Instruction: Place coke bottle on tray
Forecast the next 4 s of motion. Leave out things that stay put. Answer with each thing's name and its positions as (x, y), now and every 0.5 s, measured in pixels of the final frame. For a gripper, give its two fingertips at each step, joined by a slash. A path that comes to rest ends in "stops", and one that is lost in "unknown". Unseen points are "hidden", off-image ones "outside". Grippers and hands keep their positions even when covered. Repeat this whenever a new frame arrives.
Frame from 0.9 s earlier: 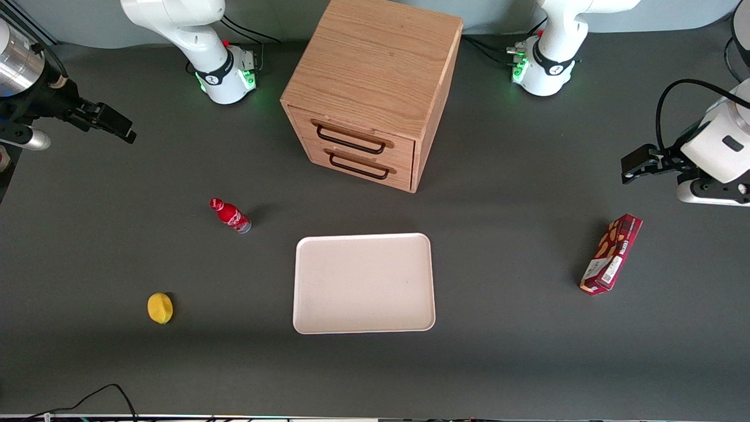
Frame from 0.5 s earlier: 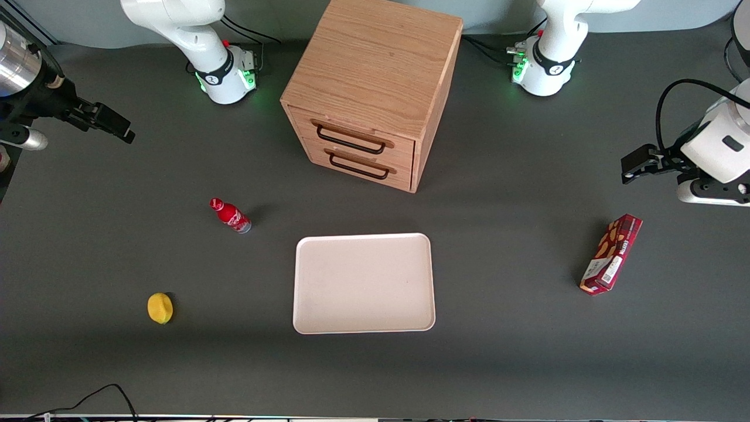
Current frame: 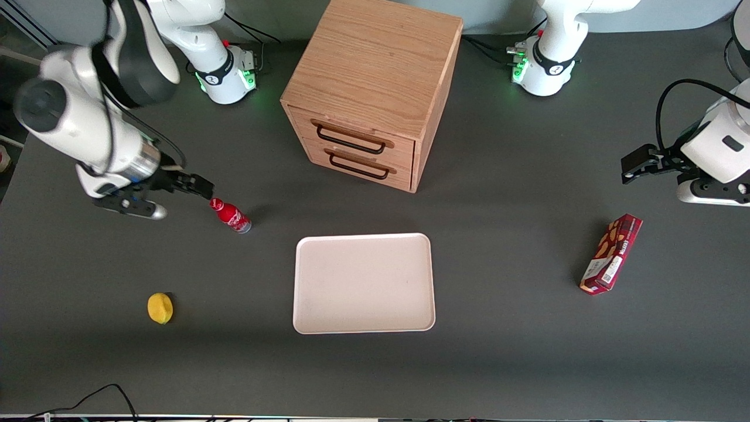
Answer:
red coke bottle: (232, 216) (232, 216) (239, 218) (224, 212) (203, 217) (262, 272) (301, 304) stops
left gripper: (212, 185)/(210, 197) (237, 201)/(233, 211) (236, 197)/(232, 206) (220, 190)/(216, 200) (193, 193)/(188, 203) (255, 259)/(249, 269) (296, 297)/(290, 308) (274, 278)/(269, 289) (241, 253)/(236, 264)

